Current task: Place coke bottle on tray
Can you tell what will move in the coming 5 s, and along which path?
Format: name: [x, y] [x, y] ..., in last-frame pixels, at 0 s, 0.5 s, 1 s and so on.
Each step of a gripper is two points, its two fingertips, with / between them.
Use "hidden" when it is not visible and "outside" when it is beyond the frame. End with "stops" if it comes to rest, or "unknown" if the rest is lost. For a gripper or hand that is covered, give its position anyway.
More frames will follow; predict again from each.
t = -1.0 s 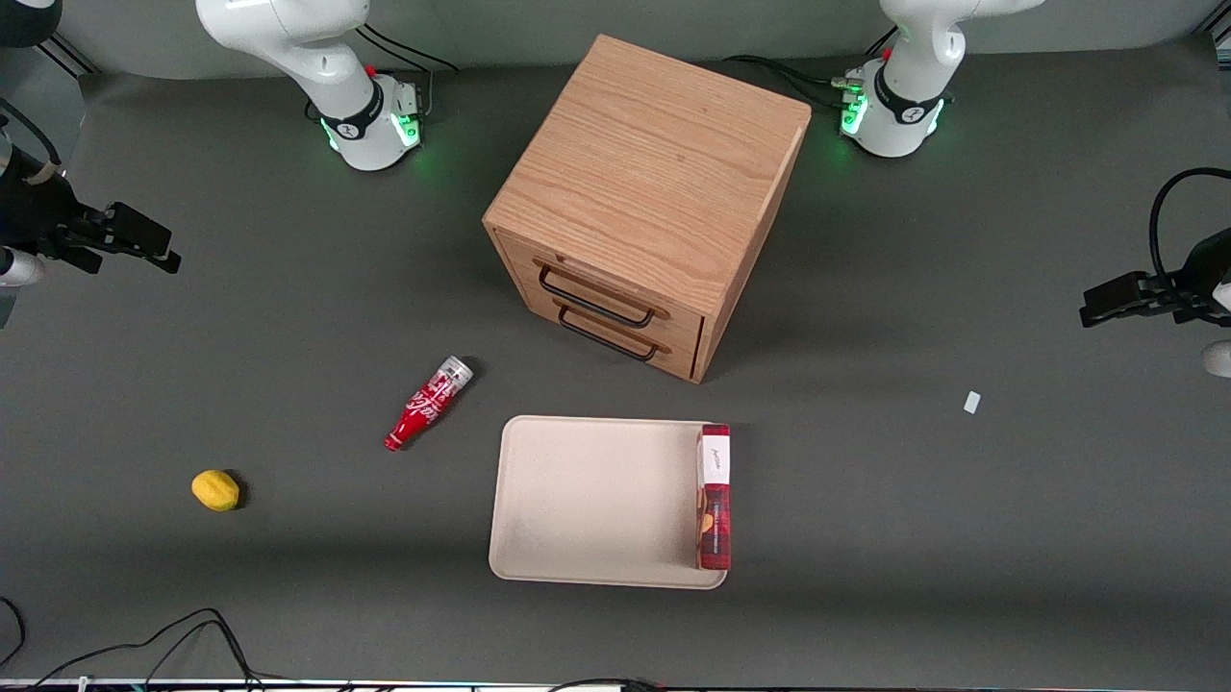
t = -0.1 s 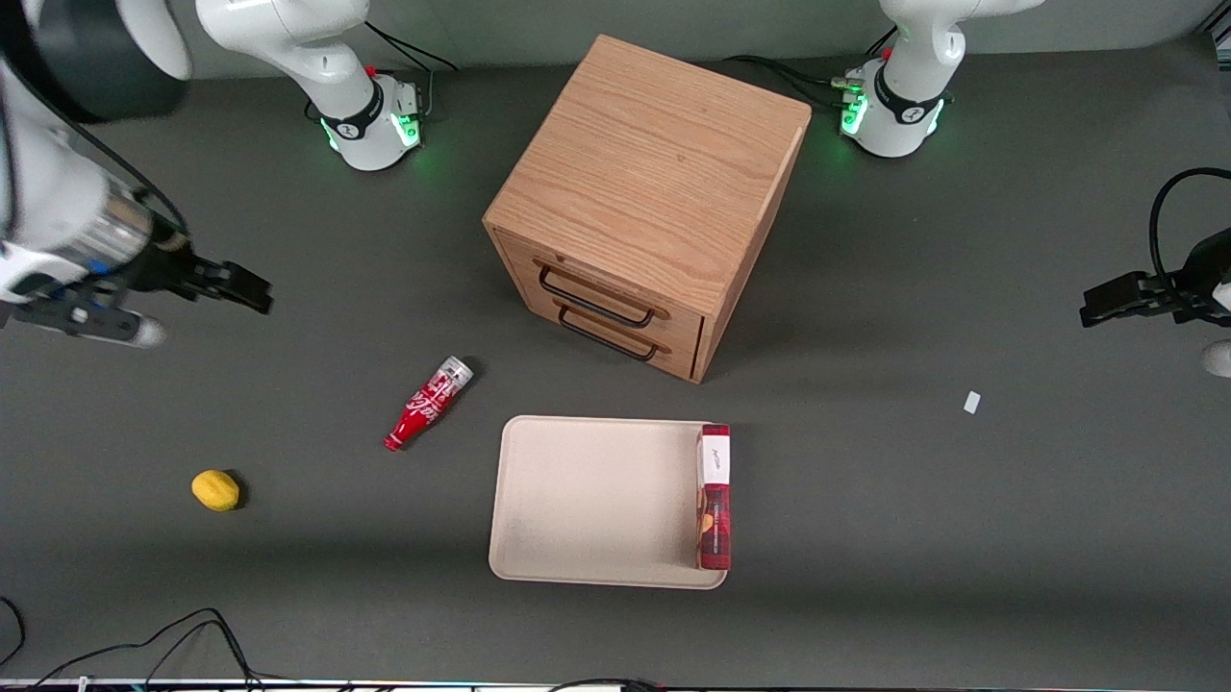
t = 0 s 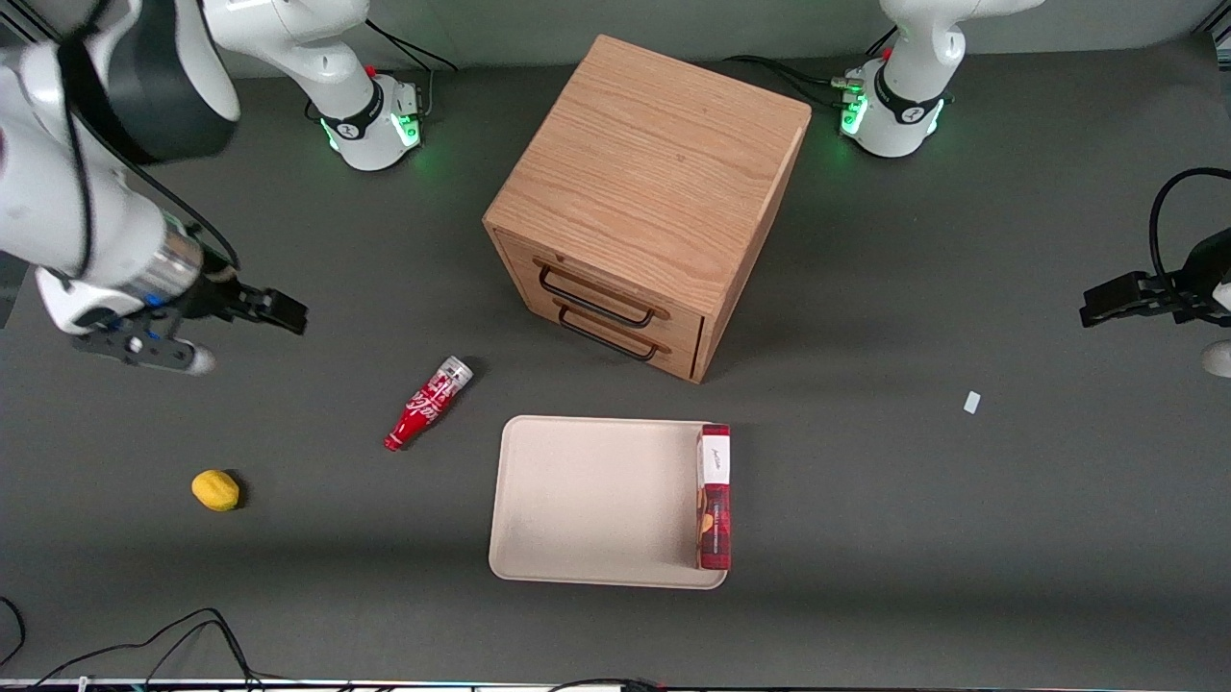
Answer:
red coke bottle: [429, 402] [429, 402] [429, 402] [429, 402] [428, 402] [420, 401] [398, 400] [376, 398] [371, 398] [377, 398] [424, 431]
gripper: [238, 317]/[302, 329] [330, 354]/[379, 377] [405, 361]/[442, 391] [417, 375]/[451, 404] [419, 383]/[453, 410] [427, 391]/[446, 407] [426, 393]/[446, 409] [390, 388]/[414, 403] [329, 375]/[363, 388] [355, 383]/[396, 386] [461, 468]/[497, 461]

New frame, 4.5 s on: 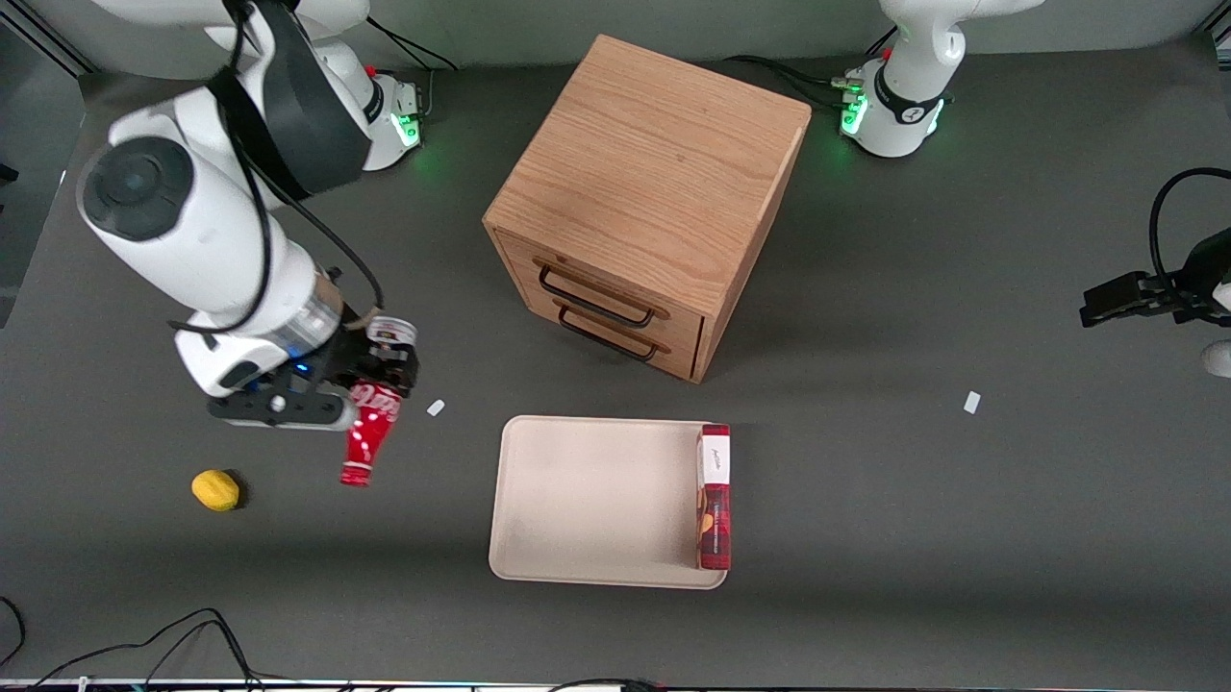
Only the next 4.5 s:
red coke bottle: [377, 398] [426, 432] [474, 467] [522, 501] stops
gripper: [359, 385]/[400, 387] [464, 471]/[500, 464] [500, 495]/[531, 489] [514, 496]/[543, 493] [513, 496]/[544, 495] [500, 499]/[551, 496] [482, 515]/[536, 512] [397, 487]/[458, 485] [251, 402]/[315, 400] [164, 288]/[227, 290]

